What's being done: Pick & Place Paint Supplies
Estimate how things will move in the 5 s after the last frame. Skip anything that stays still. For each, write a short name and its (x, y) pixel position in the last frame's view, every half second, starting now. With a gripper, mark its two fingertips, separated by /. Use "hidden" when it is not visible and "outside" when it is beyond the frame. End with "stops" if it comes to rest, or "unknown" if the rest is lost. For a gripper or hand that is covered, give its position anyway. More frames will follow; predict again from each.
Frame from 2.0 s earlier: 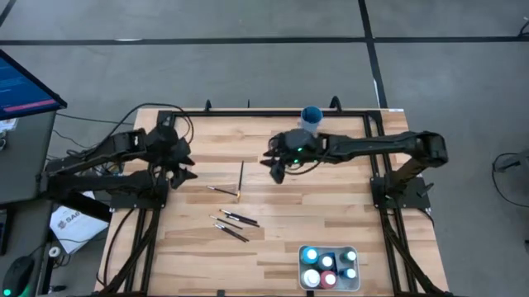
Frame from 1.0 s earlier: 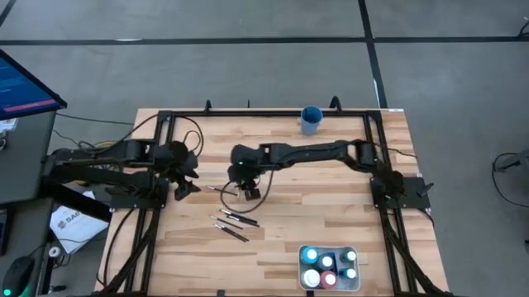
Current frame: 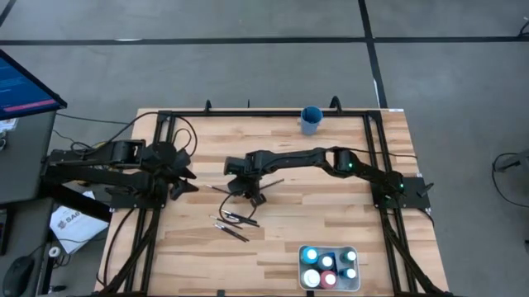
long fan paintbrush: (260, 188) (261, 189) (262, 189) (262, 190) hidden hidden hidden (317, 96) (316, 105) (314, 112) hidden
robot's left gripper: (196, 179)/(198, 189) (196, 175)/(200, 186) (197, 175)/(200, 186) (198, 174)/(201, 185) (198, 173)/(201, 184) (199, 170)/(202, 181) (200, 166)/(205, 177) (203, 161)/(208, 171) (205, 157)/(210, 168) (206, 156)/(211, 167) (205, 174)/(210, 184)
robot's right gripper: (246, 197)/(242, 191) (249, 194)/(248, 190) (254, 194)/(252, 188) (254, 189)/(254, 189) (242, 175)/(242, 175) (243, 118)/(243, 118) (290, 77)/(290, 77) (320, 81)/(320, 81) (319, 89)/(319, 89) (315, 93)/(319, 90) (305, 107)/(311, 100)

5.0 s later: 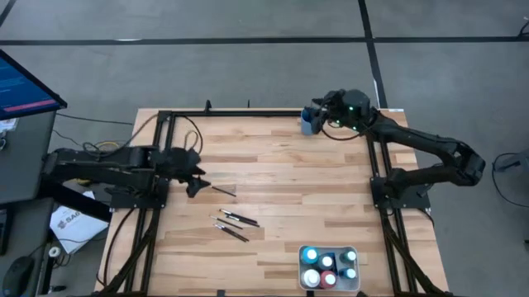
short black paintbrush: (221, 191) (221, 191) (221, 191) (228, 189) (245, 185) (263, 181) (274, 175) (278, 171) stops
robot's left gripper: (205, 174)/(210, 184) (205, 178)/(210, 189) (202, 180)/(208, 191) (210, 188)/(210, 189) (226, 190)/(226, 190) (247, 188)/(247, 188) (261, 176)/(261, 176) stops
robot's right gripper: (305, 107)/(311, 100) (288, 134)/(292, 128) (284, 142)/(287, 136) (282, 149)/(285, 143) (278, 151)/(280, 145) (269, 158)/(269, 151) (271, 174)/(270, 164) (269, 179)/(267, 170) (269, 179)/(267, 171) (268, 177)/(267, 171) (268, 175)/(268, 174)

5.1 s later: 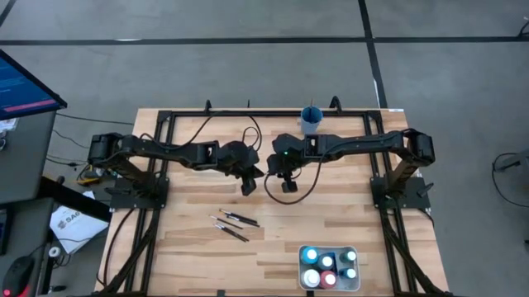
short black paintbrush: (279, 171) (289, 145) (289, 119) (274, 121) (274, 119) (274, 120) (274, 120) (273, 121) (273, 123) (273, 123) (280, 121)
robot's left gripper: (263, 174)/(263, 174) (258, 146)/(261, 152) (252, 112)/(256, 121) (258, 116)/(260, 125) (256, 113)/(258, 122) (255, 111)/(256, 121) (257, 111)/(258, 121) (260, 112)/(260, 122) (263, 114)/(264, 123) (263, 120)/(263, 121) (264, 120)/(264, 120)
robot's right gripper: (268, 175)/(268, 174) (274, 148)/(274, 147) (278, 119)/(278, 119) (264, 118)/(264, 118) (263, 119)/(263, 119) (262, 120)/(262, 120) (262, 119)/(262, 118) (262, 121)/(262, 120) (262, 122)/(262, 122) (262, 123)/(262, 122) (267, 122)/(267, 116)

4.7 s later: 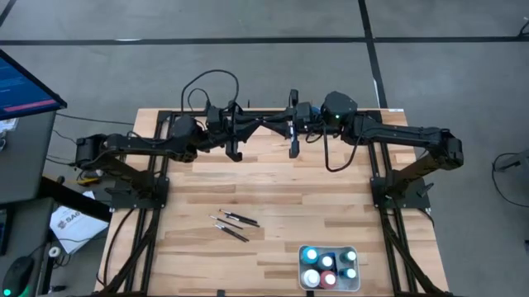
short black paintbrush: (273, 123) (285, 120) (296, 116) (308, 113) (309, 116) (310, 117) hidden hidden hidden hidden hidden
black paintbrush with silver ferrule: (239, 216) (239, 216) (239, 216) (239, 216) (239, 216) (239, 216) (239, 216) (239, 216) (239, 215) (247, 205) (255, 197)
thin black paintbrush: (243, 221) (243, 221) (243, 221) (243, 221) (243, 221) (243, 221) (243, 221) (243, 221) (243, 221) (246, 212) (252, 203)
robot's left gripper: (263, 120)/(263, 121) (264, 115)/(264, 115) (290, 103)/(290, 103) (300, 104)/(300, 104) (300, 108)/(301, 110) (294, 112)/(297, 121) (233, 178)/(231, 189) (226, 197)/(224, 206) (225, 204)/(223, 213) (235, 180)/(236, 188) (240, 167)/(242, 174)
robot's right gripper: (262, 123)/(262, 122) (278, 122)/(278, 113) (315, 112)/(317, 102) (317, 115)/(318, 107) (309, 117)/(311, 109) (309, 117)/(310, 110) (295, 123)/(297, 116) (286, 128)/(287, 121) (286, 128)/(287, 121) (286, 127)/(287, 120) (268, 143)/(271, 138)

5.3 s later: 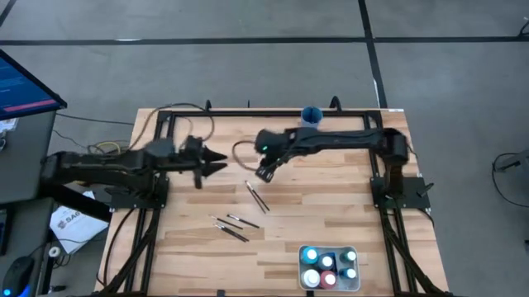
black paintbrush with silver ferrule: (257, 196) (257, 196) (258, 196) (263, 187) (263, 187) (263, 187) (263, 187) (265, 185) (271, 179) (255, 174) (246, 176)
robot's left gripper: (227, 157)/(228, 164) (214, 155)/(212, 162) (213, 158)/(211, 165) (212, 158)/(210, 165) (212, 158)/(210, 165) (212, 158)/(210, 164) (212, 158)/(210, 165) (212, 158)/(210, 164) (211, 157)/(210, 164) (211, 158)/(209, 163) (216, 161)/(216, 166)
robot's right gripper: (262, 164)/(265, 159) (250, 183)/(255, 175) (252, 189)/(257, 184) (252, 189)/(256, 183) (251, 182)/(256, 173) (254, 184)/(258, 177) (254, 184)/(257, 177) (257, 183)/(260, 179) (263, 174)/(263, 174) (251, 136)/(251, 136) (269, 143)/(269, 143)

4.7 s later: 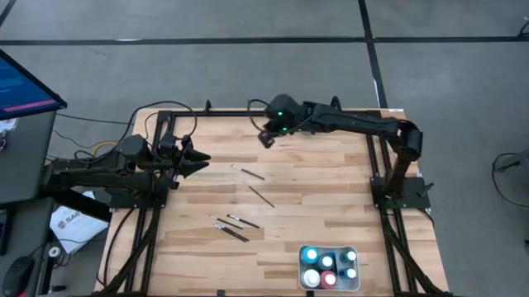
robot's left gripper: (211, 158)/(209, 163) (222, 161)/(223, 166) (233, 173)/(235, 183) (232, 168)/(233, 178) (233, 178)/(232, 186) (232, 182)/(232, 182) (237, 168)/(237, 168) (235, 163)/(235, 168) (234, 167)/(234, 172) (233, 173)/(234, 173) (243, 178)/(243, 178)
robot's right gripper: (263, 126)/(263, 126) (271, 144)/(271, 143) (275, 147)/(277, 144) (280, 154)/(282, 150) (280, 155)/(282, 151) (280, 156)/(281, 152) stops

